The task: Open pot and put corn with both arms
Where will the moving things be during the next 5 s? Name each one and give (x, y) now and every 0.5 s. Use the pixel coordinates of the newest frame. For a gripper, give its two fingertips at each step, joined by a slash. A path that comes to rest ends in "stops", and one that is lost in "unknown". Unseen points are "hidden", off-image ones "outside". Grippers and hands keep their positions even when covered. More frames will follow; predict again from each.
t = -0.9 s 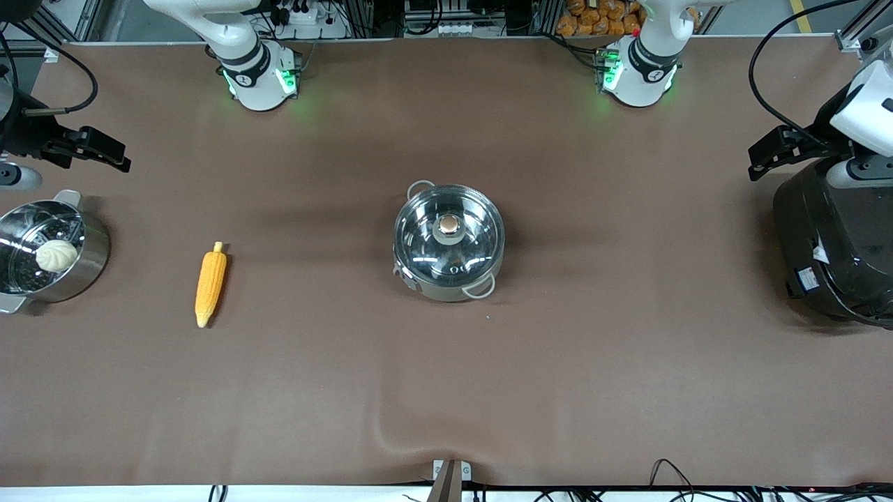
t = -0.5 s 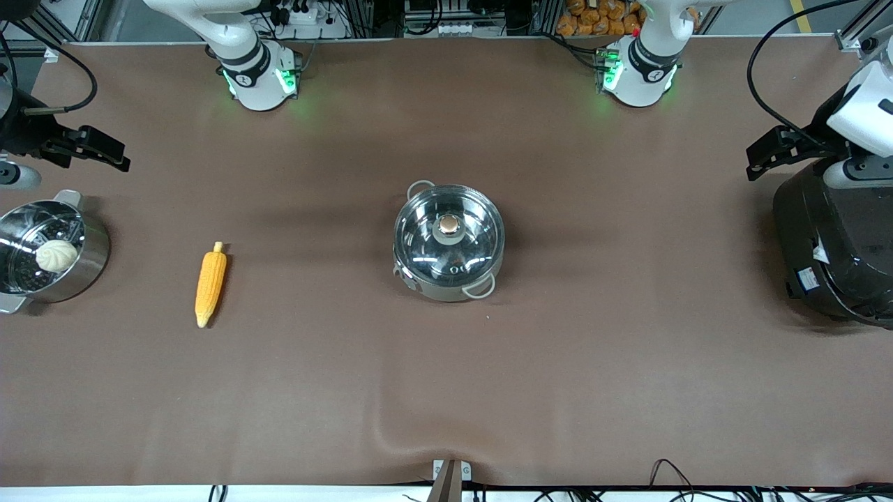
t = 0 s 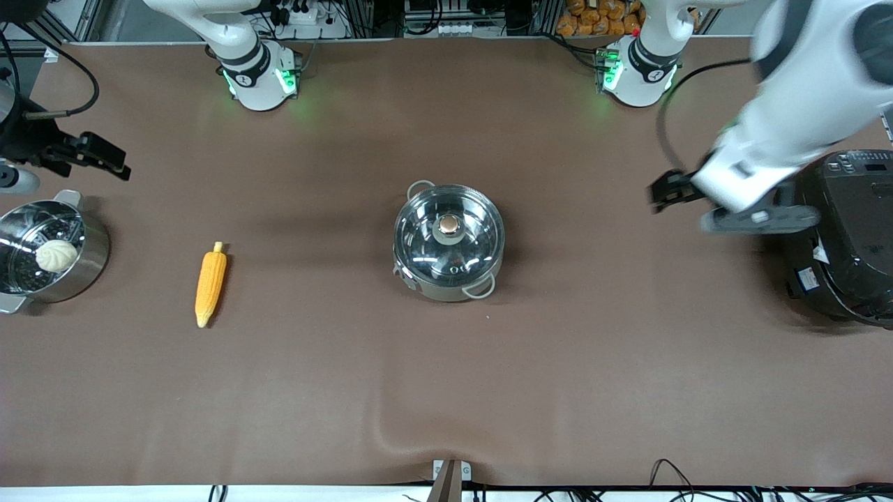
yellow corn cob: (211, 284) (211, 284) (211, 284) (211, 284) (211, 284) (211, 284) (210, 285) (203, 289) (190, 289) (213, 268) (309, 235)
glass pot lid with knob: (449, 233) (449, 233) (449, 233) (449, 233) (449, 233) (449, 233) (449, 233) (452, 233) (492, 242) (581, 266) (629, 280)
robot's left gripper: (661, 208)/(716, 207) (510, 232)/(556, 222) (447, 240)/(488, 227) (434, 237)/(472, 224) (436, 237)/(470, 226) (440, 234)/(462, 227) (438, 231)/(459, 224) (438, 231)/(459, 225) (468, 228)/(491, 220) (588, 264)/(613, 258) (621, 279)/(643, 273)
robot's right gripper: (72, 172)/(127, 175) (100, 219)/(151, 222) (147, 274)/(190, 275) (174, 279)/(213, 280) (180, 288)/(218, 288) (185, 287)/(221, 286) (195, 287)/(219, 286) (198, 291)/(212, 290) (178, 297)/(193, 296) (195, 270)/(213, 270) (307, 229)/(325, 228)

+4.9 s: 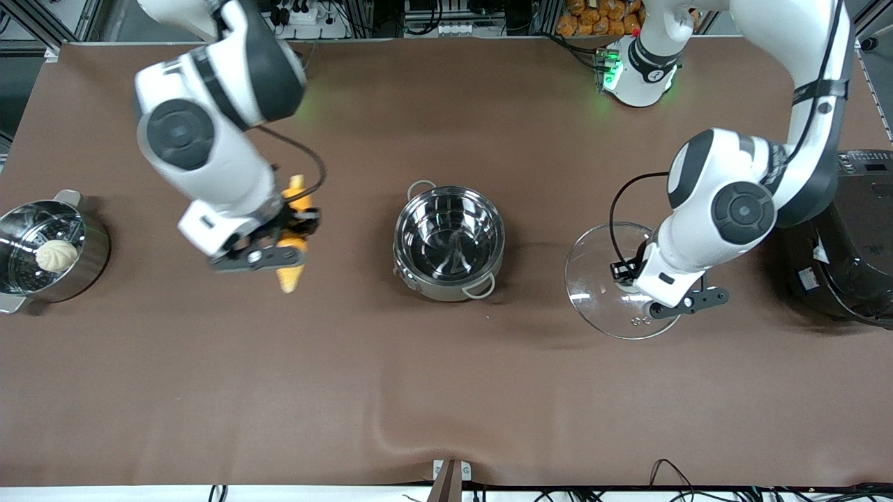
yellow corn cob: (292, 236) (370, 232) (430, 231) (449, 235) stops
glass pot lid with knob: (625, 280) (642, 278) (652, 275) stops
robot's left gripper: (620, 278)/(643, 272) (645, 278)/(665, 272) (649, 273)/(667, 267) (649, 272)/(667, 267) (664, 280)/(698, 271) (702, 253)/(746, 242) (741, 214)/(796, 207) (749, 201)/(806, 197) (747, 187)/(807, 184) (739, 185)/(799, 183) (740, 184)/(799, 183)
robot's right gripper: (285, 237)/(303, 236) (374, 230)/(390, 229) (425, 230)/(440, 229) (445, 232)/(459, 233) (442, 228)/(467, 232) (426, 246)/(466, 252) (312, 234)/(359, 244) (124, 210)/(178, 214) (38, 197)/(94, 197) (12, 195)/(74, 196) (35, 185)/(94, 186)

